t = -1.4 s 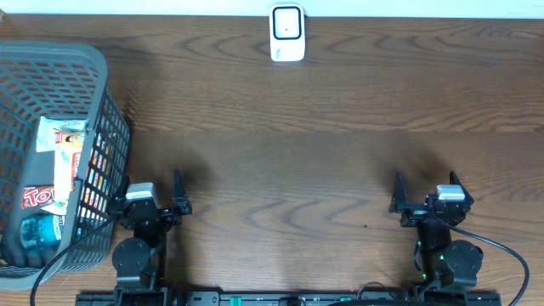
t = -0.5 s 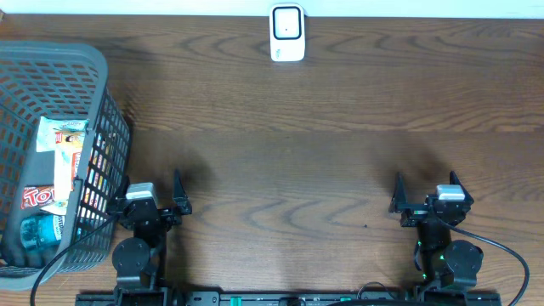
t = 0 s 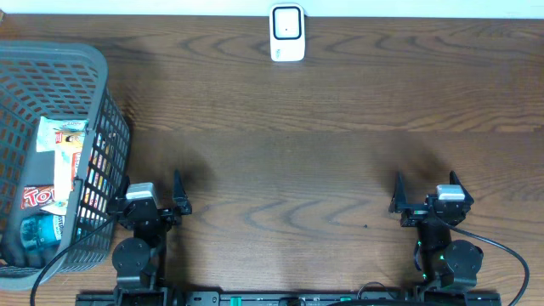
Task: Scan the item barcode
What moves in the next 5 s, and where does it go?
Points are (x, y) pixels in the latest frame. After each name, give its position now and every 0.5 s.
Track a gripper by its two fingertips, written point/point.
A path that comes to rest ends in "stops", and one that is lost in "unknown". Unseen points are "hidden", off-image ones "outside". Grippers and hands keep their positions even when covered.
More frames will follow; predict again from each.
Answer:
robot's left gripper: (129, 177)/(174, 171) (129, 177)/(174, 171) (129, 177)/(174, 171) (128, 176)/(174, 171) (145, 168)/(190, 171) (126, 140)/(180, 143) (78, 129)/(136, 114) (7, 154)/(35, 109) (65, 190)/(60, 146) (87, 189)/(57, 161) (98, 192)/(71, 166)

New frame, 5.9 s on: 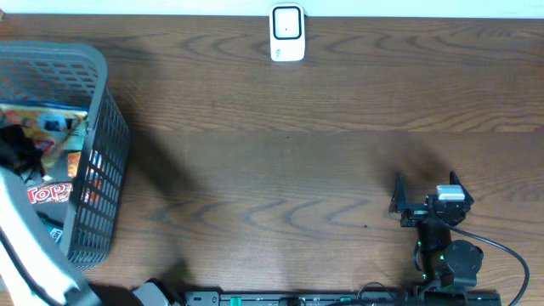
yellow and white snack bag: (38, 136) (115, 85) (255, 139) (255, 153) (256, 167) (255, 170) (252, 172) (249, 174) stops
robot's left gripper: (24, 154)/(23, 152) (89, 88)/(89, 87) (248, 129)/(249, 128) (255, 161)/(263, 159) (242, 139)/(254, 135) (251, 156)/(252, 156) (251, 162)/(258, 159) (176, 95)/(224, 79) (12, 183)/(33, 132) (49, 218)/(56, 178) (61, 200)/(63, 188)

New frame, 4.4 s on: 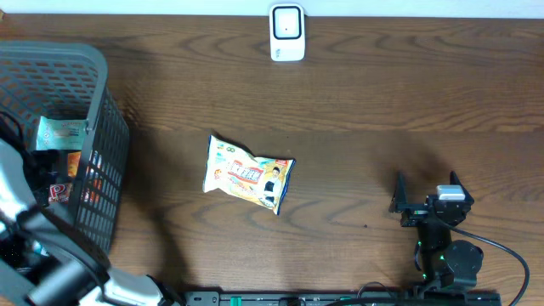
red Top candy bar: (54, 193) (47, 187) (40, 181) (82, 131) (225, 97) (295, 144) (303, 148) stops
robot's left gripper: (44, 217)/(50, 176) (60, 207)/(64, 183) (62, 201)/(62, 200) (12, 127)/(12, 125) (237, 94)/(239, 93) (304, 141)/(307, 141) (253, 98)/(299, 96) (12, 146)/(41, 97) (58, 168)/(82, 135) (75, 175)/(96, 146) (83, 177)/(92, 163)

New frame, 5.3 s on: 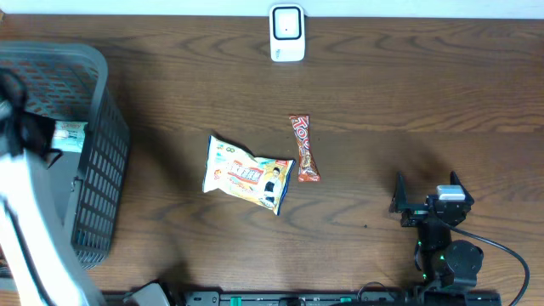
small orange tissue pack: hidden (149, 88) hidden (329, 156) stops
teal mouthwash bottle: hidden hidden (47, 238) (47, 238) hidden (47, 238) (46, 238) (45, 237) (44, 236) (32, 205) (16, 167)
robot's left gripper: (24, 155)/(31, 135) (149, 98)/(161, 84) (319, 134)/(335, 131) (297, 150)/(336, 152) (72, 96)/(124, 64) (6, 223)/(27, 175) (21, 265)/(29, 219) (44, 272)/(53, 230) (45, 255)/(48, 229) (54, 247)/(57, 220) outside

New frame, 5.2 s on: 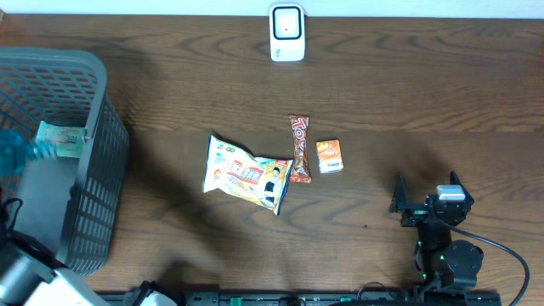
red Top candy bar: (300, 149) (300, 149) (300, 149) (299, 149) (296, 149) (286, 148) stops
small orange tissue pack: (329, 156) (329, 156) (329, 156) (324, 157) (314, 157) (306, 156) stops
teal mouthwash bottle: (10, 151) (150, 147) (290, 142) (338, 148) (325, 157) (323, 154) (339, 153) stops
robot's left gripper: outside (144, 79)/(156, 65) (315, 108)/(338, 106) (334, 133)/(357, 133) (310, 144)/(332, 143) (276, 144)/(315, 146) (172, 112)/(226, 106) (15, 142)/(60, 98) (15, 170)/(33, 125) (49, 163)/(69, 128) (53, 160)/(78, 130)

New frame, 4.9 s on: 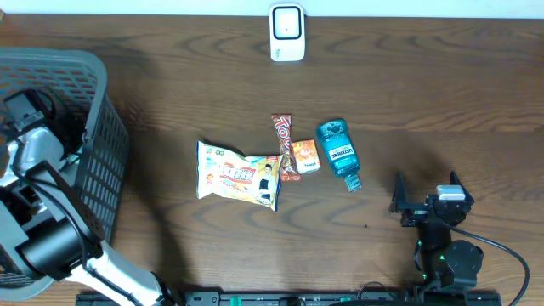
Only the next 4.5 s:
pale mint wipes packet: (62, 144) (62, 150) (41, 146) (135, 163) (229, 179) (304, 193) (305, 199) (306, 204) stops
robot's left gripper: (54, 161)/(79, 131) (63, 160)/(74, 147) (31, 141)/(39, 127) (135, 95)/(147, 88) (280, 150)/(294, 150) (301, 191)/(314, 194) (306, 180)/(313, 181) (302, 198)/(304, 198) (307, 209)/(308, 209) (307, 210)/(308, 210)

